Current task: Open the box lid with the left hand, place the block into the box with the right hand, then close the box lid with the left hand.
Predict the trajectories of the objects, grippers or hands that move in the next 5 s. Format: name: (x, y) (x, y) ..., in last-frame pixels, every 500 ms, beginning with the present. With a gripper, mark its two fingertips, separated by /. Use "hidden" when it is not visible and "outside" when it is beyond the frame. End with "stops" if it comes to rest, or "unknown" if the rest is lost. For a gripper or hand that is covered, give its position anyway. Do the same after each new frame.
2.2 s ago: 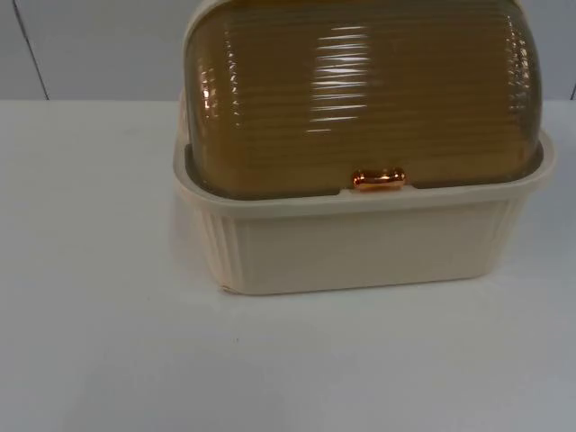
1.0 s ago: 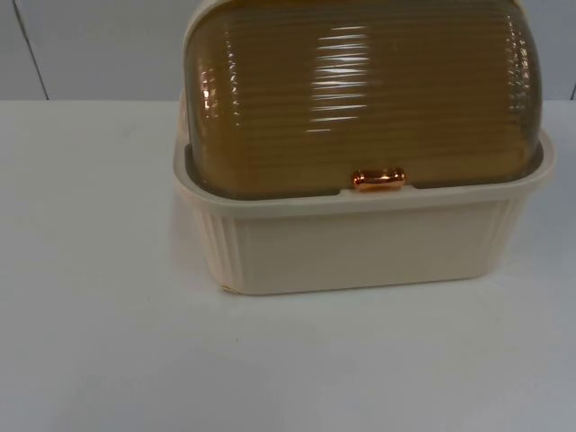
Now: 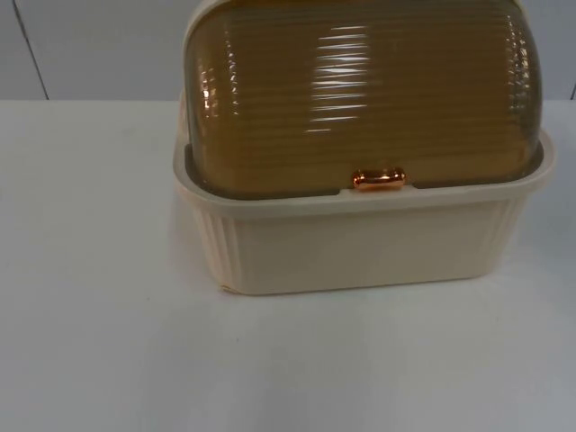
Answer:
translucent amber box lid: (363, 95) (363, 95) (363, 95) (363, 95) (363, 95) (363, 95) (363, 95) (363, 95) (363, 94) (362, 82) (361, 58)
robot's left gripper: outside outside outside (402, 136)/(417, 261) (425, 104)/(426, 221) (417, 156)/(419, 191) (397, 208)/(397, 208) (396, 210)/(396, 210) (383, 201)/(383, 201) (363, 180)/(363, 180) (337, 94)/(337, 94)

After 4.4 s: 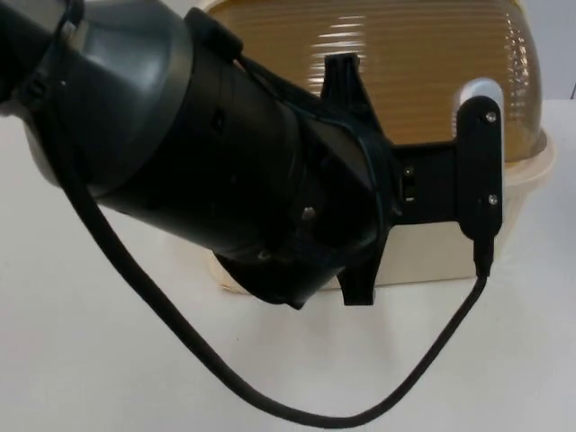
translucent amber box lid: (363, 86) (361, 63) (359, 40) stops
robot's left gripper: (368, 185)/(368, 185) (346, 122)/(346, 122) (316, 45)/(317, 45) (372, 119)/(372, 119) outside outside outside outside outside outside outside

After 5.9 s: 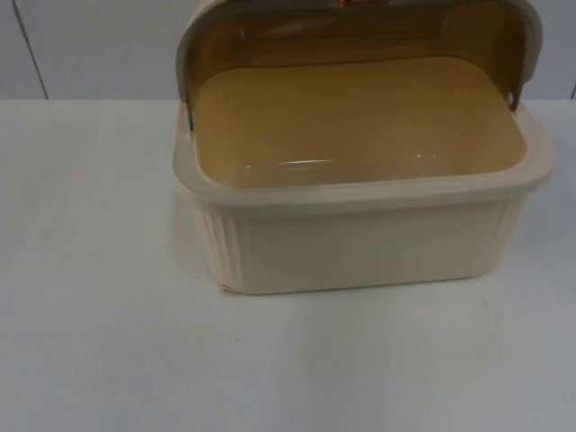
red block: hidden hidden hidden hidden hidden hidden (468, 61) (446, 76) (424, 86) (404, 160) (375, 169)
robot's right gripper: outside outside outside outside outside outside (500, 20)/(546, 8) (436, 98)/(477, 87) (411, 111)/(451, 98) (383, 122)/(451, 98) (394, 125)/(467, 99)

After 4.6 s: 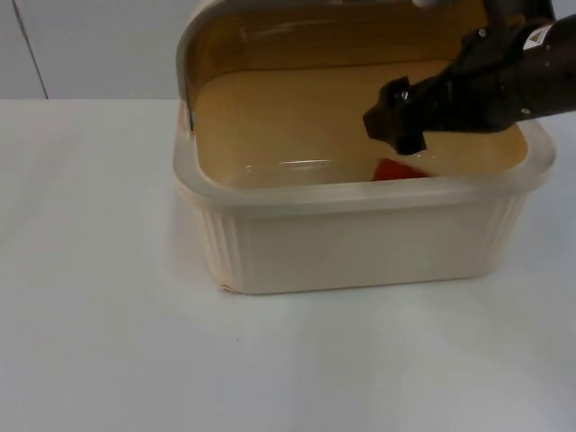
red block: (400, 183) (373, 168) stops
robot's right gripper: (381, 123)/(453, 97) (408, 114)/(483, 89) outside outside outside outside outside outside outside outside outside

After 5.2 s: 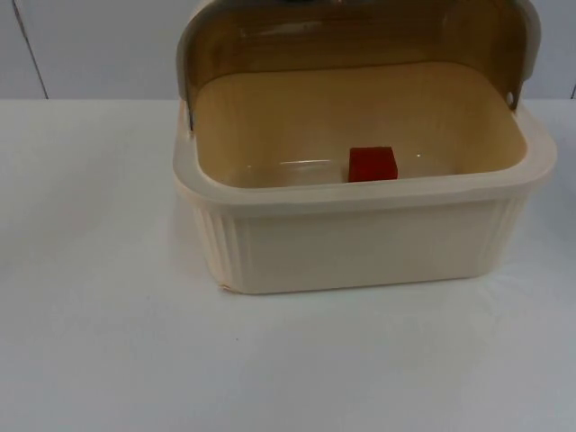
translucent amber box lid: (358, 40) (358, 40) (359, 36) (361, 57) (363, 95) stops
robot's left gripper: outside outside outside (398, 40)/(398, 40) (371, 189)/(371, 189) outside outside outside outside outside outside

